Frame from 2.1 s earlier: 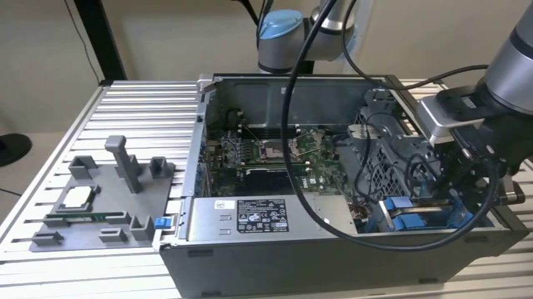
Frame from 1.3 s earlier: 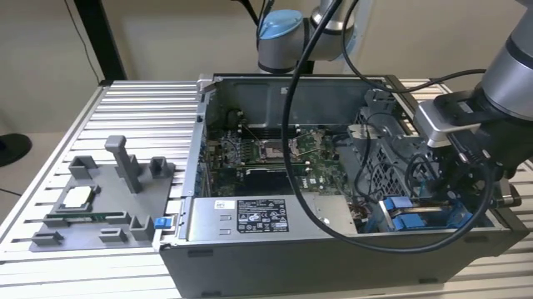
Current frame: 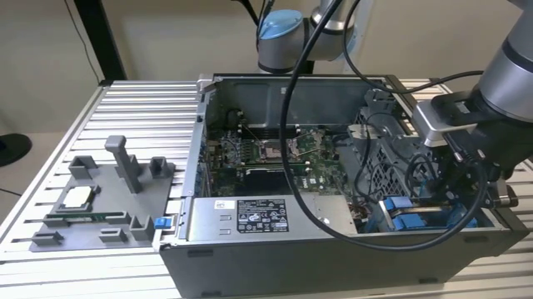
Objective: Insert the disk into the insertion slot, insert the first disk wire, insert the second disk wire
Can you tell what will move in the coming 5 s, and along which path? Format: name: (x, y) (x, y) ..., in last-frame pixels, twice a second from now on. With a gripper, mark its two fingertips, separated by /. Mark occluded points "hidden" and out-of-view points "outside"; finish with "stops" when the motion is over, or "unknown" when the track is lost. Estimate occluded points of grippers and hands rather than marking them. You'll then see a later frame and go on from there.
gripper: (441, 194)/(441, 194) (440, 194)/(440, 194) (440, 193)/(440, 193) (439, 193)/(439, 193) (438, 193)/(438, 193) (437, 195)/(437, 195) (436, 196)/(436, 196) (427, 167)/(455, 219) (427, 166)/(455, 218) (431, 160)/(460, 213) (435, 154)/(465, 207)

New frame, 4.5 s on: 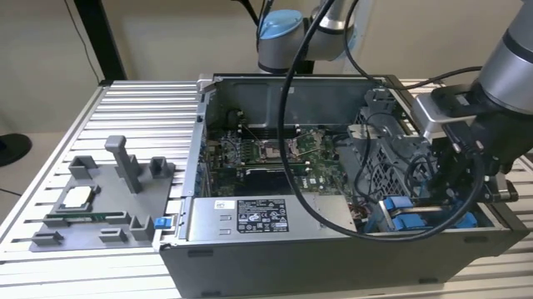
gripper: (431, 160)/(460, 213) (435, 154)/(465, 207) (437, 154)/(468, 207) (441, 153)/(472, 205) (446, 150)/(478, 203) (453, 150)/(486, 202) (459, 148)/(493, 200) (463, 149)/(496, 202) (462, 151)/(496, 204) stops

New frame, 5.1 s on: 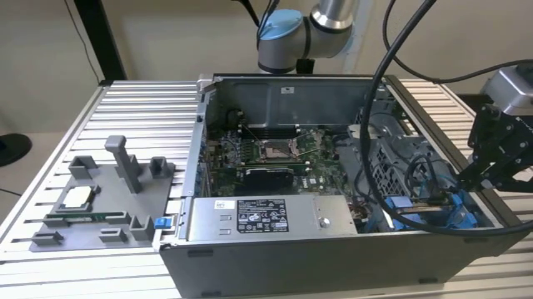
gripper: (460, 152)/(493, 205) (468, 182)/(468, 182) (468, 181)/(468, 181) (468, 181)/(468, 181) (459, 150)/(491, 204) (459, 150)/(490, 203) (461, 151)/(491, 205) (461, 153)/(491, 207) (468, 184)/(468, 184) stops

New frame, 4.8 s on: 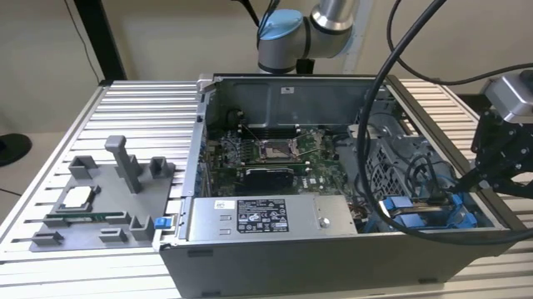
blue disk data wire: (437, 173) (433, 171) (429, 169) (425, 167) (421, 165) (419, 164) (416, 166) (414, 169) (412, 172) (413, 174) (415, 176)
gripper: (468, 184)/(468, 184) (465, 180)/(465, 180) (468, 171)/(468, 171) (457, 171)/(457, 171) (446, 171)/(446, 171) (444, 172)/(444, 172) (438, 174)/(438, 174) (435, 178)/(435, 178) (432, 182)/(432, 182) (433, 186)/(433, 186) (434, 189)/(434, 189)

